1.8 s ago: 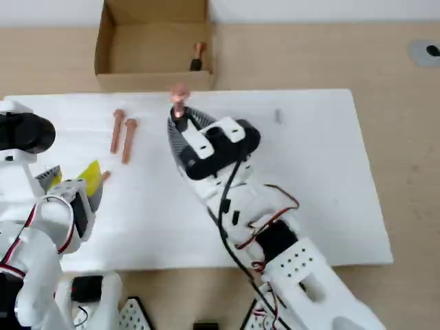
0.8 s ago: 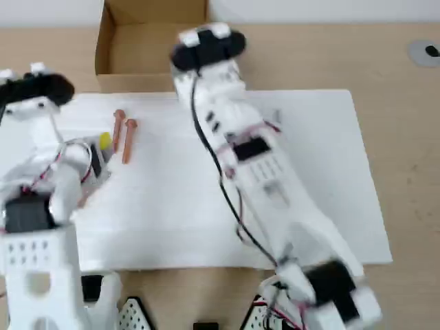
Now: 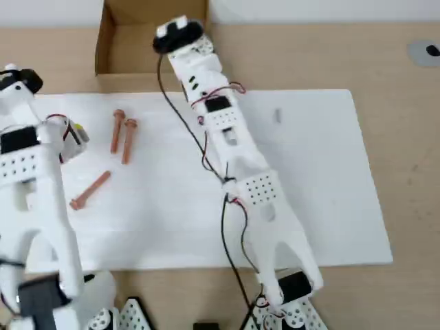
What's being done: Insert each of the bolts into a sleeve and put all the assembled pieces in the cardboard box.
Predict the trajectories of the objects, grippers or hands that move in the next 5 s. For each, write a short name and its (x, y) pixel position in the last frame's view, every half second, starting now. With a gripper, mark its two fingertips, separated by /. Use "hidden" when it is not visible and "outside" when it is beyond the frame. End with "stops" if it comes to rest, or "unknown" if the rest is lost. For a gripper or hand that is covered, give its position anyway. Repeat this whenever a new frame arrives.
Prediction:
copper bolt: (117, 131) (117, 131) (117, 131) (117, 131) (117, 131) (117, 131) (115, 130) (105, 125) (96, 119) (90, 126) (89, 151)
left gripper: (52, 128)/(79, 125) (70, 123)/(96, 121) (89, 118)/(112, 117) (103, 118)/(124, 117) (110, 123)/(126, 121) (112, 124)/(126, 122) (110, 121)/(123, 119) (100, 115)/(113, 114) (89, 110)/(104, 109) (83, 117)/(98, 116) (83, 142)/(99, 142)
right gripper: (177, 47)/(194, 41) (192, 46)/(212, 39) (206, 44)/(229, 38) (218, 45)/(243, 40) (223, 52)/(249, 47) (226, 59)/(252, 55) (228, 65)/(253, 60) (229, 76)/(250, 67) (231, 86)/(248, 73) (227, 108)/(242, 91) (214, 145)/(232, 126)

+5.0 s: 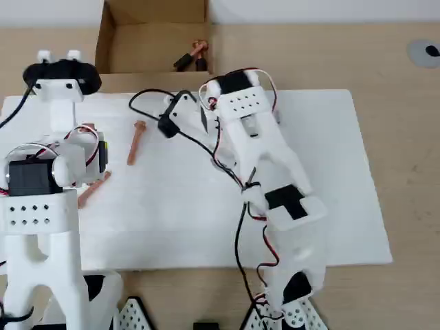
copper bolt: (89, 151) (88, 154) (87, 158) (87, 159) (88, 159) (89, 160) (89, 161) (89, 164) (89, 167) (87, 171) (84, 171)
copper bolt: (136, 142) (136, 142) (136, 142) (136, 142) (136, 142) (136, 142) (137, 142) (139, 143) (144, 146) stops
black sleeve: hidden hidden (238, 128) hidden hidden hidden hidden hidden hidden (237, 138) (239, 137)
black sleeve: hidden hidden hidden hidden (219, 133) (219, 133) (219, 133) hidden hidden hidden (221, 175)
left gripper: (83, 142)/(99, 142) (82, 143)/(98, 143) (81, 146)/(97, 145) (81, 147)/(97, 146) (82, 147)/(98, 146) (83, 148)/(98, 147) (83, 149)/(99, 148) (84, 151)/(100, 150) (84, 154)/(100, 153) (82, 156)/(98, 155) (79, 156)/(95, 155)
right gripper: (214, 145)/(232, 126) (211, 142)/(227, 123) (210, 135)/(223, 115) (214, 133)/(224, 111) (217, 131)/(226, 110) (218, 133)/(227, 111) (211, 130)/(220, 109) (192, 123)/(202, 101) (185, 145)/(197, 123) (193, 159)/(207, 139) (207, 141)/(220, 121)

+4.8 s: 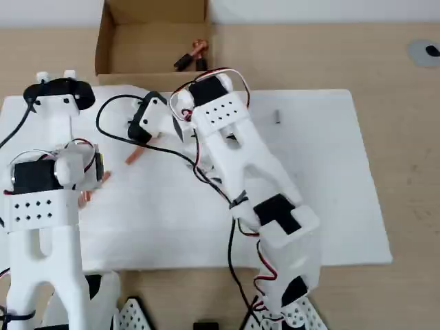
right gripper: (194, 160)/(208, 140) (223, 121)/(237, 101) (231, 131)/(246, 111) (205, 184)/(221, 165) (209, 176)/(224, 157) (213, 165)/(228, 145) (227, 123)/(241, 104) (234, 138)/(247, 120) (238, 146)/(250, 129) (240, 143)/(247, 129) (239, 139)/(246, 125)

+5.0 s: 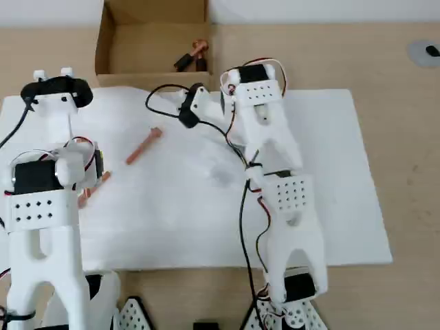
copper bolt: (83, 168) (69, 153) (41, 133) (38, 107) (118, 80) (130, 78) (127, 99) (135, 126) (140, 135) (144, 145) (162, 151)
black sleeve: hidden hidden (238, 67) (223, 92) hidden hidden (193, 170) (174, 179) (175, 181) (177, 184) (181, 177)
left gripper: (78, 153)/(93, 153) (63, 143)/(79, 141) (35, 131)/(52, 126) (29, 98)/(47, 95) (105, 74)/(120, 67) (118, 71)/(135, 63) (114, 92)/(130, 85) (123, 120)/(137, 115) (128, 129)/(143, 124) (133, 138)/(149, 134) (151, 144)/(166, 142)
right gripper: (239, 139)/(246, 125) (236, 116)/(244, 103) (232, 73)/(243, 60) (217, 100)/(230, 85) (196, 118)/(210, 106) (201, 153)/(216, 141) (185, 174)/(199, 162) (166, 184)/(181, 170) (168, 187)/(183, 173) (170, 190)/(184, 175) (172, 183)/(187, 168)

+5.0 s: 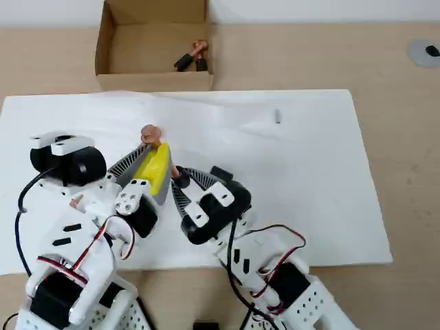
copper bolt: (162, 151) (163, 151) (166, 152) (170, 153) (173, 153) (173, 160) (177, 172) (185, 166) (196, 140) (208, 113) hidden
black sleeve: (181, 177) (181, 176) (181, 176) (182, 177) (182, 178) (181, 178) (181, 177) (186, 166) (197, 140) (208, 115) hidden
left gripper: (151, 144)/(166, 142) (151, 145)/(166, 143) (155, 145)/(170, 143) (159, 144)/(173, 143) (161, 144)/(175, 143) (160, 151)/(176, 150) (159, 166)/(175, 166) (152, 168)/(169, 170) (136, 158)/(159, 157) (120, 147)/(148, 145) (52, 151)/(78, 140)
right gripper: (172, 183)/(187, 168) (173, 182)/(188, 168) (173, 182)/(188, 168) (174, 183)/(188, 168) (174, 183)/(188, 169) (173, 184)/(187, 170) (174, 183)/(188, 168) (178, 172)/(193, 157) (188, 146)/(204, 132) (197, 120)/(216, 107) (173, 41)/(190, 33)

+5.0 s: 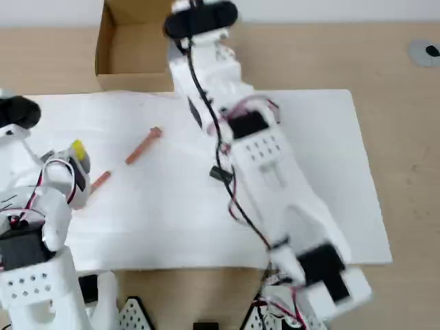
copper bolt: (90, 190) (90, 190) (90, 190) (90, 190) (90, 190) (90, 190) (90, 190) (90, 190) (91, 190) (93, 200) (63, 174)
left gripper: (52, 151)/(78, 140) (48, 167)/(74, 160) (50, 169)/(76, 162) (60, 175)/(84, 167) (73, 190)/(92, 175) (78, 205)/(89, 181) (74, 207)/(78, 184) (73, 208)/(79, 190) (74, 206)/(74, 190) (75, 206)/(76, 193) (47, 169)/(56, 159)
right gripper: (173, 41)/(190, 33) (183, 28)/(199, 23) (188, 32)/(204, 27) (186, 39)/(204, 33) (181, 39)/(204, 32) (178, 37)/(206, 28) (177, 38)/(205, 29) (174, 40)/(202, 30) (174, 41)/(202, 31) (175, 44)/(204, 35) (176, 65)/(204, 56)

